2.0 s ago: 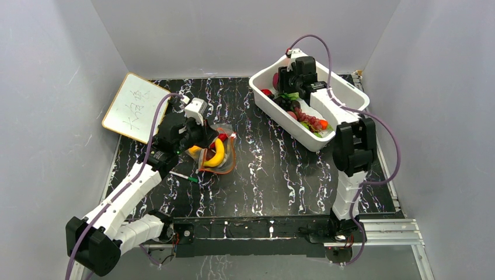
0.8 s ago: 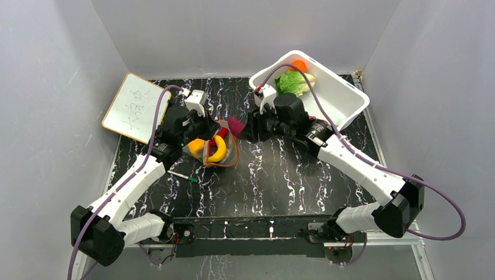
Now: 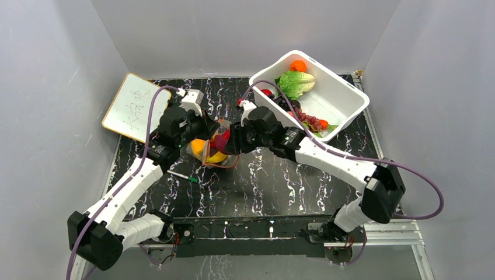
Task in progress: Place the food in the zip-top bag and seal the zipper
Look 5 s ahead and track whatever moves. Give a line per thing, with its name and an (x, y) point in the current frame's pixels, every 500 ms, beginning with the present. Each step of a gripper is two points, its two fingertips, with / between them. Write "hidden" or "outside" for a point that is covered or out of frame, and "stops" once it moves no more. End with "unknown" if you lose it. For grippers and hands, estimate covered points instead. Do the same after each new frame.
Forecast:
clear zip-top bag with red zipper: (214, 145) (218, 147) (220, 149) (225, 157) (226, 166) (223, 165) (226, 164) (226, 165) (224, 169) stops
purple sweet potato: (223, 142) (220, 145) (219, 147) (220, 153) (224, 160) (223, 160) (224, 158) (223, 158) (224, 162) stops
yellow banana: (218, 155) (224, 157) (226, 158) (224, 165) (225, 173) (223, 171) (226, 171) (226, 171) (226, 173) (227, 176) (227, 178)
yellow-orange bell pepper: (199, 145) (203, 150) (204, 153) (208, 158) (215, 165) (217, 166) (220, 167) (220, 168) (221, 170) stops
red chili pepper: (222, 138) (226, 140) (230, 142) (237, 152) (242, 162) (244, 165) (250, 168) (250, 168) (246, 165) (242, 166) (242, 167)
white garlic bulb: hidden hidden (232, 164) (230, 172) (230, 181) (228, 180) (230, 181) (231, 181) (233, 180) (237, 180) (237, 182)
small orange fruit: hidden hidden (219, 139) (224, 145) (230, 152) (232, 155) (239, 157) (240, 158) (238, 159) (237, 158) (236, 155)
robot's left gripper: (219, 124)/(220, 124) (220, 123)/(221, 124) (221, 126)/(222, 126) (226, 136)/(226, 137) (230, 144)/(230, 144) (230, 145)/(231, 146) (221, 140)/(227, 151) (230, 140)/(232, 162) (234, 143)/(235, 158) (234, 153)/(234, 153) (234, 154)/(234, 155)
robot's right gripper: (225, 148)/(233, 145) (218, 147)/(229, 143) (229, 149)/(238, 137) (251, 165)/(255, 149) (248, 168)/(252, 154) (243, 162)/(244, 156) (241, 156)/(241, 153) (238, 153)/(239, 150) (237, 152)/(238, 150) (240, 157)/(243, 149) (241, 164)/(243, 157)

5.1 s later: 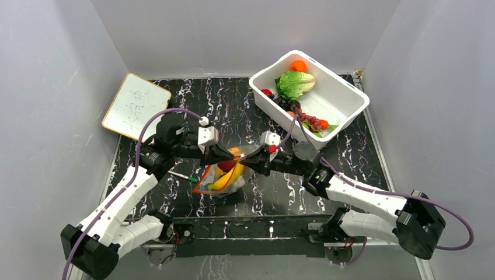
yellow banana: (227, 178) (224, 173) (223, 171) stops
white garlic bulb: (237, 182) (233, 180) (232, 178) (232, 177) (228, 177) stops
robot's left gripper: (234, 157)/(234, 157) (235, 142)/(236, 157) (233, 141)/(234, 145) (232, 140)/(235, 150) (233, 141)/(233, 143) (232, 136)/(235, 144) (234, 139)/(234, 140) (235, 145)/(235, 146) (235, 147)/(236, 150) stops
robot's right gripper: (239, 161)/(240, 159) (234, 153)/(235, 152) (230, 149)/(231, 147) (230, 149)/(231, 147) (230, 148)/(231, 147) (231, 148)/(231, 146) (231, 147)/(232, 146) (233, 149)/(235, 143) (233, 151)/(233, 150) stops

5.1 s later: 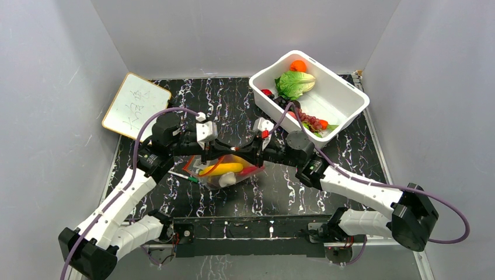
purple sweet potato: (220, 162) (220, 163) (220, 165) (220, 167) (220, 168) (220, 168) (220, 170) (220, 171) (220, 171) (219, 174) (218, 175)
red chili pepper: (247, 170) (250, 171) (252, 173) (253, 174) (253, 175) (253, 176) (252, 177) (251, 178) (251, 179) stops
small orange fruit: (240, 161) (241, 162) (243, 163) (244, 165) (244, 166) (244, 166) (243, 167) (244, 168) (247, 169) stops
robot's left gripper: (234, 149)/(234, 150) (233, 150)/(233, 151) (233, 152)/(233, 153) (235, 154)/(235, 155) (234, 154)/(235, 155) (231, 156)/(231, 157) (230, 159)/(230, 160) (230, 156)/(231, 157) (231, 155)/(231, 156) (227, 159)/(227, 160) (229, 159)/(229, 161)
robot's right gripper: (233, 151)/(233, 149) (234, 151)/(235, 150) (235, 155)/(236, 149) (235, 155)/(235, 150) (235, 155)/(235, 153) (237, 155)/(238, 153) (234, 163)/(236, 150) (229, 157)/(229, 155) (232, 157)/(233, 155) (239, 152)/(239, 150) (236, 167)/(237, 151)

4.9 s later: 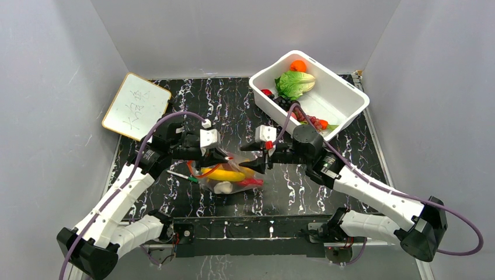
robot's right gripper: (238, 163)/(240, 149) (234, 168)/(235, 156) (228, 162)/(229, 149) (226, 161)/(226, 154) (229, 163)/(229, 156) (227, 162)/(227, 160) (225, 162)/(225, 160) (228, 162)/(228, 160) (237, 153)/(237, 152) (237, 161)/(239, 147) (235, 165)/(235, 153)

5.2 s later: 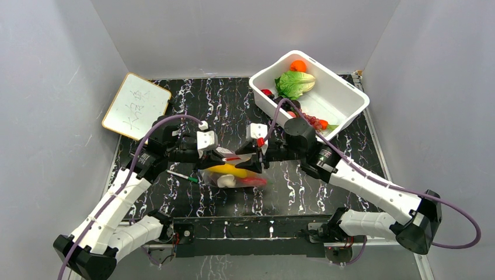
clear zip-top bag with red zipper: (231, 169) (232, 170) (233, 170) (232, 173) (237, 168) (246, 161) (253, 160) (250, 167) (244, 161) (240, 150) (233, 145)
purple sweet potato: (220, 176) (220, 176) (221, 177) (223, 183) (230, 182) (240, 175) (248, 174) (244, 181) (238, 171) (231, 157) (220, 149)
yellow banana: (228, 169) (228, 170) (227, 170) (228, 172) (232, 169) (240, 163) (248, 162) (246, 169) (256, 161) (253, 151) (248, 145)
yellow-orange bell pepper: (225, 172) (225, 173) (226, 173) (227, 177) (232, 176) (240, 171) (248, 171) (243, 180) (233, 182) (229, 175) (223, 167)
red chili pepper: (253, 182) (253, 180) (254, 180) (256, 180) (260, 172) (268, 165) (278, 167) (273, 178) (265, 180) (258, 169) (249, 154)
white garlic bulb: (227, 181) (227, 181) (228, 182) (233, 183) (242, 177) (253, 169) (262, 168) (259, 178) (256, 175) (250, 163) (240, 148)
small orange fruit: (249, 172) (249, 171) (249, 170) (248, 169) (251, 163) (259, 156) (267, 159) (262, 170) (254, 181) (248, 174) (244, 164)
robot's left gripper: (225, 160)/(225, 161) (226, 160)/(226, 161) (227, 160)/(227, 161) (227, 161)/(227, 162) (224, 161)/(225, 162) (221, 162)/(221, 163) (213, 167)/(214, 168) (208, 170)/(209, 171) (211, 163)/(212, 164) (205, 141)/(206, 142) (194, 130)/(195, 131)
robot's right gripper: (234, 165)/(235, 153) (229, 157)/(229, 155) (231, 161)/(232, 154) (233, 157)/(233, 155) (241, 148)/(241, 146) (256, 134)/(257, 132) (275, 124)/(277, 123) (280, 136)/(282, 135) (264, 137)/(268, 133) (260, 134)/(278, 116) (259, 137)/(279, 116)

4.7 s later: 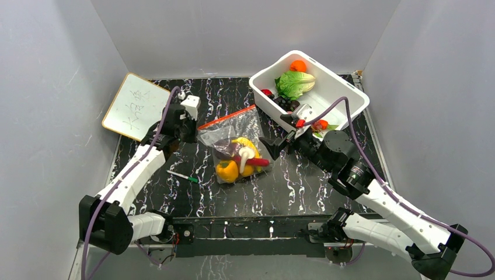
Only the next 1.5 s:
purple sweet potato: (225, 151) (216, 147) stops
red chili pepper: (253, 162) (246, 148) stops
white garlic bulb: (246, 155) (236, 144) stops
robot's left gripper: (196, 131)/(197, 132) (182, 122)/(205, 125) (183, 122)/(205, 125) (183, 132)/(203, 134)
robot's right gripper: (259, 136)/(280, 115) (256, 137)/(277, 123) (263, 131)/(287, 127) (264, 129)/(287, 127)

